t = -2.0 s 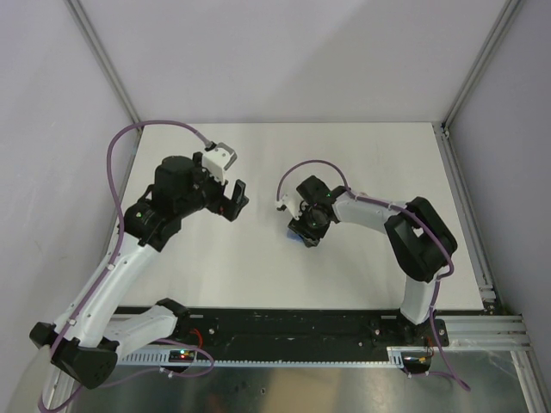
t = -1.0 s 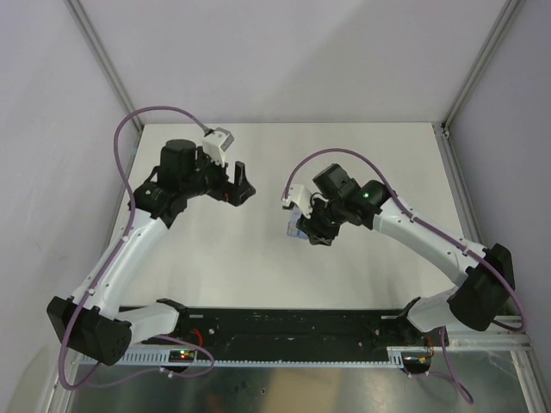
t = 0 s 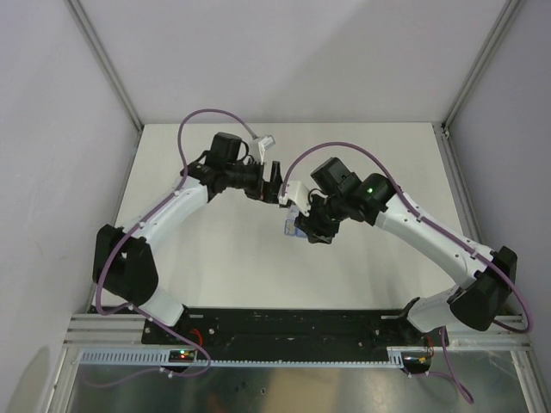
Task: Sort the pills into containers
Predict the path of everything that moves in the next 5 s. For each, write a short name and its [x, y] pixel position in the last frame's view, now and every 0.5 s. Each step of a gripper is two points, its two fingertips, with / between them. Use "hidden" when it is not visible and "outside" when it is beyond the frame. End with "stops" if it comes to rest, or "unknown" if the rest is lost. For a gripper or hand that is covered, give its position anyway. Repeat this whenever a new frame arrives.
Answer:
blue pill organizer: [295, 223] [296, 223] [297, 222] [298, 221] [300, 219] stops
robot's left gripper: [276, 197]/[293, 201] [284, 201]/[299, 207] [286, 207]/[299, 213] [290, 215]/[300, 221] [292, 220]/[300, 225] [294, 222]/[300, 226] [292, 222]/[301, 228] [290, 219]/[299, 225] [291, 213]/[299, 216] [295, 218]/[302, 219] [297, 221]/[302, 222]
robot's right gripper: [310, 240]/[314, 226] [311, 240]/[314, 226] [313, 238]/[316, 224] [314, 236]/[317, 223] [315, 235]/[319, 221] [316, 234]/[320, 220] stops

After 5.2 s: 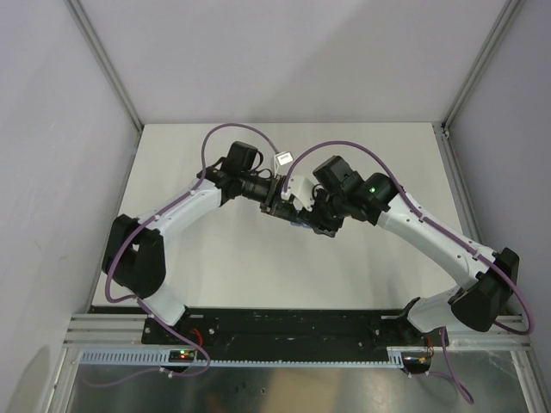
robot's left gripper: [298, 221]/[301, 222] [299, 221]/[301, 221] [298, 221]/[303, 223] [290, 215]/[299, 216] [271, 196]/[282, 197] [281, 203]/[290, 206] [301, 215]/[308, 217] [305, 218]/[306, 218] stops
robot's right gripper: [317, 230]/[321, 216] [318, 229]/[322, 216] [317, 228]/[322, 215] [318, 228]/[322, 215] [318, 227]/[323, 214] [316, 226]/[320, 213] [314, 226]/[319, 213] [315, 227]/[319, 213] [312, 231]/[320, 208] [315, 228]/[325, 201] [315, 226]/[322, 205]

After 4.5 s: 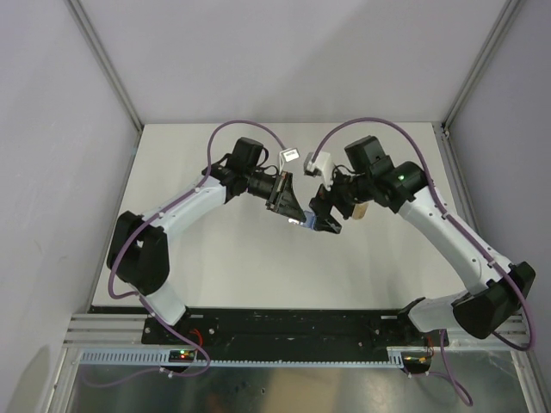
blue pill organizer: [303, 219] [304, 220] [303, 220] [302, 219] [303, 216] [296, 214] [286, 209] [271, 203] [256, 197] [250, 198] [247, 200]
robot's left gripper: [305, 220]/[306, 220] [305, 220]/[306, 221] [304, 220]/[305, 221] [304, 220]/[305, 221] [300, 215]/[301, 215] [293, 214]/[295, 214] [297, 207]/[299, 207] [282, 190]/[284, 189] [254, 195]/[257, 193] [245, 202]/[250, 198] [239, 205]/[247, 197]
robot's right gripper: [315, 227]/[325, 201] [315, 227]/[322, 206] [312, 236]/[316, 223] [312, 234]/[314, 226] [318, 227]/[326, 210] [335, 228]/[349, 204] [344, 230]/[364, 207] stops

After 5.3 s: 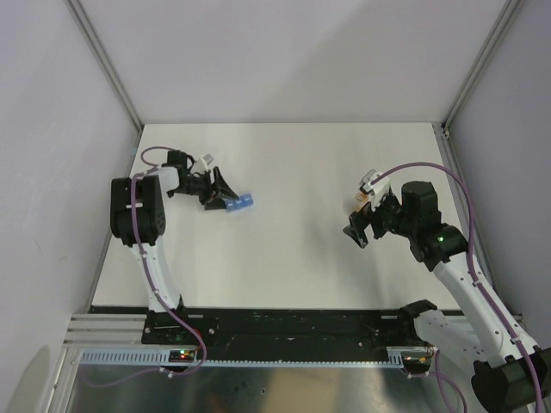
robot's left gripper: [229, 207]/[238, 198] [217, 210]/[233, 201] [200, 204]/[221, 201] [177, 206]/[203, 205] [154, 214]/[183, 212] [148, 211]/[177, 209] [154, 210]/[182, 210] [151, 205]/[180, 207] stops
robot's right gripper: [344, 229]/[365, 207] [345, 229]/[365, 207] [346, 229]/[368, 208] [356, 221]/[380, 203] [368, 213]/[395, 198] [388, 206]/[420, 197] [401, 215]/[435, 210] [409, 215]/[445, 211] stops

